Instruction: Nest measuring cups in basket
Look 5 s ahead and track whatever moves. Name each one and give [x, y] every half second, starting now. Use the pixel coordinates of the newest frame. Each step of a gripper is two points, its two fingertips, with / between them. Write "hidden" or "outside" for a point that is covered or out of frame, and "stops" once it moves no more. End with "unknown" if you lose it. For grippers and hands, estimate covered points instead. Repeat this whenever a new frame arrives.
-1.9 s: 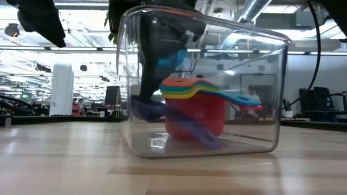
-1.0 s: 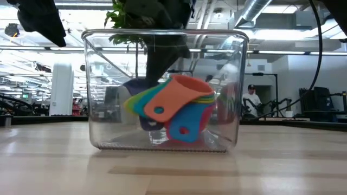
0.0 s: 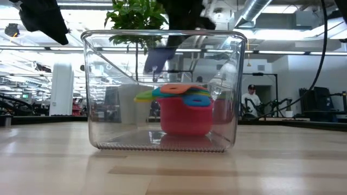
clear plastic basket: [163, 90] [163, 90] [163, 90] [163, 90] [163, 90] [163, 90] [166, 90] [179, 89] stops
purple measuring cup: [159, 60] [182, 61] [189, 79] [194, 93] [194, 93] [194, 93] [195, 93] [201, 93] stops
orange measuring cup: [182, 96] [181, 96] [175, 96] [175, 96] [175, 96] [175, 96] [175, 96] [180, 96] stops
robot's left gripper: [67, 44]/[65, 35] [67, 43]/[65, 35] [67, 44]/[65, 35] [69, 43]/[68, 35] [70, 43]/[69, 35] [71, 42]/[70, 34] [70, 47]/[68, 39] [76, 52]/[76, 44] [92, 45]/[93, 36] [93, 46]/[94, 37] [109, 37]/[111, 28]
robot's right gripper: [167, 55]/[167, 55] [188, 47]/[189, 47] [196, 64]/[196, 65] [192, 66]/[198, 68] [198, 29]/[198, 34] [194, 49]/[193, 52] [215, 73]/[215, 74] [224, 82]/[223, 83] [177, 74]/[177, 75] [142, 79]/[142, 79] [131, 78]/[131, 79]

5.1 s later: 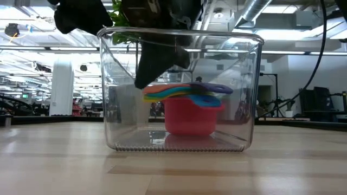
clear plastic basket: [179, 89] [213, 91] [228, 92] [228, 92] [228, 92] [189, 93] [166, 93] [160, 93] [163, 93] [167, 93] [152, 92]
purple measuring cup: [201, 93] [216, 95] [221, 95] [221, 95] [221, 95] [187, 94] [170, 94] [167, 94] [171, 94] [175, 95] [161, 94]
orange measuring cup: [180, 96] [208, 98] [215, 99] [215, 99] [215, 99] [184, 98] [162, 97] [158, 97] [164, 98] [171, 98] [158, 98]
green measuring cup: [181, 101] [204, 103] [211, 103] [211, 103] [211, 103] [181, 102] [163, 102] [160, 102] [165, 102] [171, 102] [156, 101]
yellow measuring cup: [182, 105] [203, 107] [210, 107] [210, 107] [210, 107] [179, 106] [163, 106] [161, 106] [164, 106] [169, 106] [154, 106]
blue measuring cup: [194, 109] [213, 111] [219, 111] [219, 111] [219, 111] [188, 110] [172, 110] [169, 110] [171, 110] [172, 110] [155, 110]
red measuring cup: [192, 115] [208, 116] [214, 116] [214, 116] [214, 116] [183, 115] [167, 115] [164, 115] [166, 115] [167, 115] [151, 114]
robot's left gripper: [109, 37]/[111, 28] [108, 38]/[110, 29] [110, 38]/[111, 29] [134, 27]/[133, 18] [175, 33]/[173, 24] [164, 98]/[162, 98] [130, 106]/[128, 103] [125, 94]/[121, 91] [141, 107]/[138, 105] [162, 75]/[160, 71] [132, 87]/[127, 88]
robot's right gripper: [137, 84]/[137, 84] [180, 91]/[181, 91] [162, 71]/[163, 71] [223, 11]/[224, 12] outside outside outside outside outside outside outside

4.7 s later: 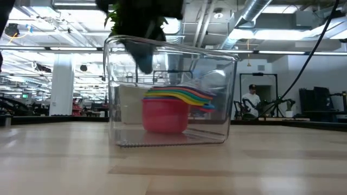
clear plastic basket: [169, 93] [141, 91] [112, 89] [88, 87] [82, 86] [78, 86] stops
purple measuring cup: [177, 95] [151, 94] [124, 93] [101, 92] [91, 91] [82, 90] stops
orange measuring cup: [174, 98] [147, 97] [119, 96] [96, 96] [86, 95] [79, 94] stops
green measuring cup: [173, 102] [145, 101] [117, 101] [93, 100] [84, 99] [76, 99] stops
yellow measuring cup: [171, 106] [143, 106] [115, 105] [90, 104] [80, 104] [73, 103] stops
blue measuring cup: [173, 110] [144, 110] [114, 109] [89, 109] [79, 108] [71, 108] stops
red measuring cup: [168, 115] [139, 114] [110, 114] [85, 113] [75, 113] [66, 113] stops
robot's left gripper: [148, 74]/[145, 72] [114, 91]/[110, 91] [63, 80]/[58, 77] outside [18, 11]/[11, 3] outside outside outside outside [82, 21]/[77, 16] [80, 21]/[75, 15]
robot's right gripper: outside outside outside outside outside outside outside outside outside outside [244, 19]/[241, 22]

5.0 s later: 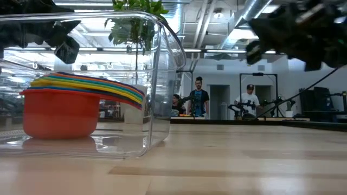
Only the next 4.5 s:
robot's left gripper: [80, 21]/[75, 15] [85, 30]/[82, 25] [86, 41]/[82, 36] [87, 27]/[83, 23] [90, 39]/[87, 35] [89, 62]/[86, 59] stops
robot's right gripper: [244, 19]/[241, 22] [272, 25]/[268, 28] [286, 12]/[282, 16] [275, 27]/[273, 29] [278, 24]/[275, 27] stops

